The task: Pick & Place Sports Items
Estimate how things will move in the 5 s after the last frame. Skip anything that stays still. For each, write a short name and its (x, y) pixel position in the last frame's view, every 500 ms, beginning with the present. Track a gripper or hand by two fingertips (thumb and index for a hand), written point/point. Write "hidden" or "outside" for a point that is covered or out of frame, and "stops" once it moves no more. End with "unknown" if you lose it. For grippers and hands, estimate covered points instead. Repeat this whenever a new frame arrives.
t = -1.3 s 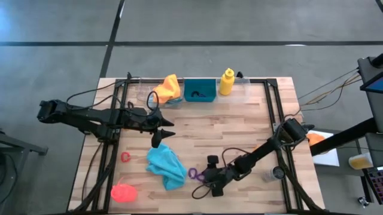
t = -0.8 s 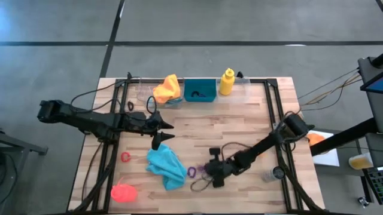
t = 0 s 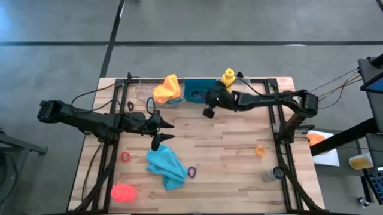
purple hair tie: (201, 96) hidden hidden hidden (194, 91) stops
person's hand: outside outside outside outside outside (278, 7)/(273, 11) (356, 29)/(352, 35) outside outside (361, 30)/(354, 35) (343, 32)/(337, 36)
robot's left gripper: (174, 128)/(175, 137) (174, 126)/(175, 135) (173, 127)/(174, 136) (173, 127)/(174, 136) (173, 127)/(174, 136) (166, 132)/(165, 143) (137, 160)/(132, 173) (125, 180)/(118, 192) (119, 188)/(110, 200) (122, 188)/(114, 200) (122, 189)/(114, 200)
robot's right gripper: (203, 97)/(203, 97) (201, 84)/(201, 83) (195, 86)/(197, 82) (196, 85)/(200, 76) (197, 110)/(198, 100) (197, 160)/(193, 148) (197, 189)/(192, 176) (197, 202)/(190, 188) stops

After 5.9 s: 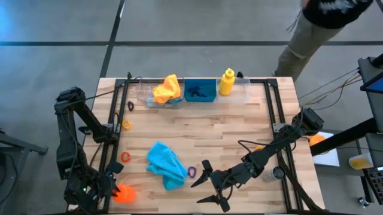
pink water bottle: (123, 193) (139, 188) (156, 182) (173, 176) (179, 169) (186, 163) (189, 158) (192, 154) (193, 152) (197, 151) (216, 140)
robot's left gripper: (120, 193)/(118, 195) (124, 190)/(123, 192) (153, 176)/(152, 179) (172, 174)/(171, 177) (176, 171)/(176, 174) (185, 160)/(185, 162) (188, 154)/(188, 156) (191, 150)/(191, 153) (191, 150)/(191, 152) (193, 145)/(193, 158) (186, 139)/(185, 158)
robot's right gripper: (197, 203)/(191, 188) (197, 203)/(191, 188) (190, 181)/(189, 167) (190, 178)/(190, 163) (197, 179)/(196, 159) (194, 174)/(195, 157) (189, 161)/(190, 147) (187, 160)/(187, 146) (187, 158)/(187, 148) (187, 158)/(187, 148) (209, 145)/(210, 137)

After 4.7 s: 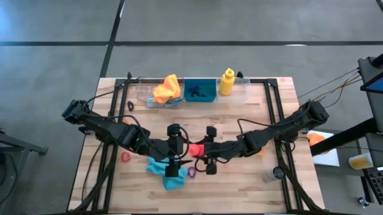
pink water bottle: (200, 150) (227, 133) (243, 110) (243, 91) (242, 86) (242, 82) (241, 80) (241, 81) stops
robot's left gripper: (192, 143)/(192, 160) (180, 136)/(179, 155) (169, 126)/(169, 143) (166, 128)/(166, 144) stops
robot's right gripper: (192, 155)/(192, 145) (223, 135)/(226, 127) (235, 111)/(239, 104) (244, 80)/(250, 74) (240, 73)/(246, 69) (239, 73)/(246, 69) (239, 75)/(245, 72) (239, 77)/(245, 73) (234, 80)/(245, 74) (235, 78)/(248, 71) (236, 91)/(246, 78)

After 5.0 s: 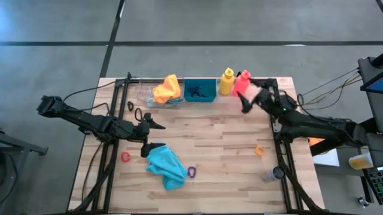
orange hair tie: (260, 150) (260, 150) (260, 150) (260, 150) (260, 150) (260, 150) (260, 150) (259, 150) (256, 149) (230, 131) (205, 101)
robot's right gripper: (236, 91)/(246, 78) (237, 126)/(234, 111) (242, 137)/(234, 123) (243, 134)/(243, 120) (251, 143)/(259, 134) (252, 148)/(261, 139) (256, 157)/(265, 146) (256, 157)/(262, 147) (258, 151)/(258, 150) (222, 136)/(222, 136) (204, 99)/(204, 99)

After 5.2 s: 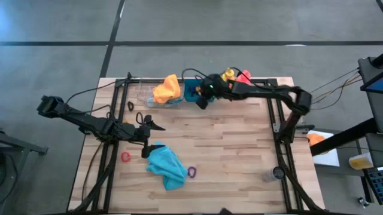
red hair tie: (126, 157) (126, 157) (126, 157) (126, 157) (126, 157) (126, 157) (126, 157) (125, 157) (131, 156) (150, 153) (169, 150)
robot's left gripper: (166, 130)/(165, 146) (164, 131)/(165, 146) (164, 132)/(164, 146) (155, 132)/(156, 146) (131, 145)/(138, 154) (128, 148)/(135, 158) (123, 149)/(131, 159) (120, 154)/(125, 161) (124, 158)/(124, 158) (159, 147)/(159, 147) (173, 151)/(173, 152)
robot's right gripper: (199, 91)/(199, 91) (195, 86)/(197, 85) (193, 86)/(200, 78) (183, 116)/(183, 102) (185, 150)/(178, 136) (187, 152)/(180, 138) (188, 153)/(181, 139) (189, 154)/(183, 140) (190, 156)/(183, 142) (189, 156)/(183, 142) (181, 151)/(177, 136)

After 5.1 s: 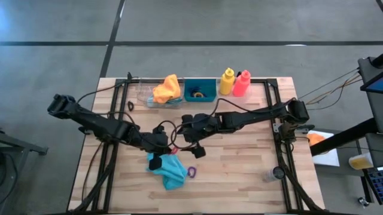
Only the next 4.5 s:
red hair tie: (173, 150) (175, 149) (175, 149) (178, 146) (185, 127) (198, 97) (199, 93) hidden (207, 93) (207, 93)
robot's left gripper: (172, 152)/(172, 152) (174, 151)/(174, 151) (174, 150)/(174, 150) (174, 146)/(174, 151) (173, 143)/(174, 154) (170, 143)/(172, 154) (170, 143)/(171, 154) (169, 143)/(170, 154) (167, 147)/(168, 158) (161, 153)/(161, 164)
robot's right gripper: (181, 151)/(176, 136) (177, 151)/(174, 143) (176, 148)/(176, 147) (180, 149)/(180, 148) (190, 113)/(190, 113) (200, 89)/(200, 89) (199, 91)/(202, 85) (200, 145)/(196, 136) (196, 163)/(193, 155) (191, 166)/(191, 158)

